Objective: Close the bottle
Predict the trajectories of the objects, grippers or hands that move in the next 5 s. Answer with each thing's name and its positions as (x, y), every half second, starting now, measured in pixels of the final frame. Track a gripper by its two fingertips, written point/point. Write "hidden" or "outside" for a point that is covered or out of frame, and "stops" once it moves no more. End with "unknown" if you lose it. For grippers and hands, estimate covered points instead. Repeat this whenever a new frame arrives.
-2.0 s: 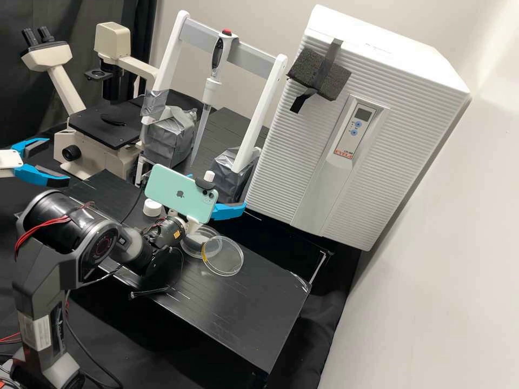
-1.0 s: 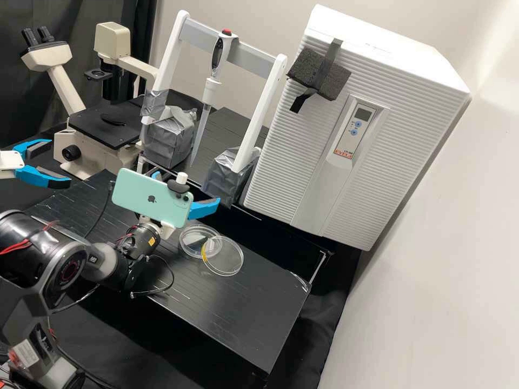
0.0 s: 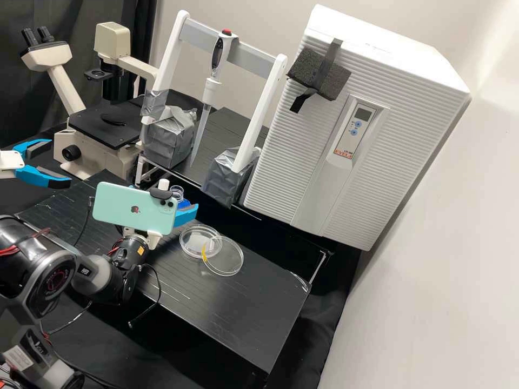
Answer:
robot's right gripper: (201, 208)/(127, 188) (169, 197)/(152, 192) (164, 197)/(147, 193) (172, 200)/(156, 195) (172, 200)/(156, 195) (176, 185)/(160, 180) (186, 177)/(170, 172) (192, 176)/(177, 171) (195, 176)/(180, 171) (192, 176)/(177, 172) (186, 180)/(171, 176)

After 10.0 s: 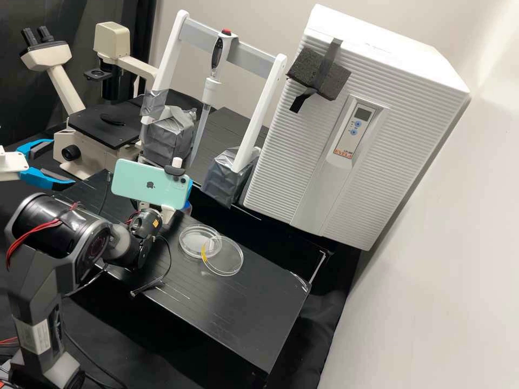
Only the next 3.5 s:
robot's right gripper: (188, 179)/(173, 174) (189, 182)/(174, 177) (184, 180)/(168, 175) (187, 177)/(171, 173) (188, 177)/(173, 173) (189, 182)/(174, 177) (208, 194)/(139, 173) (204, 190)/(132, 171)

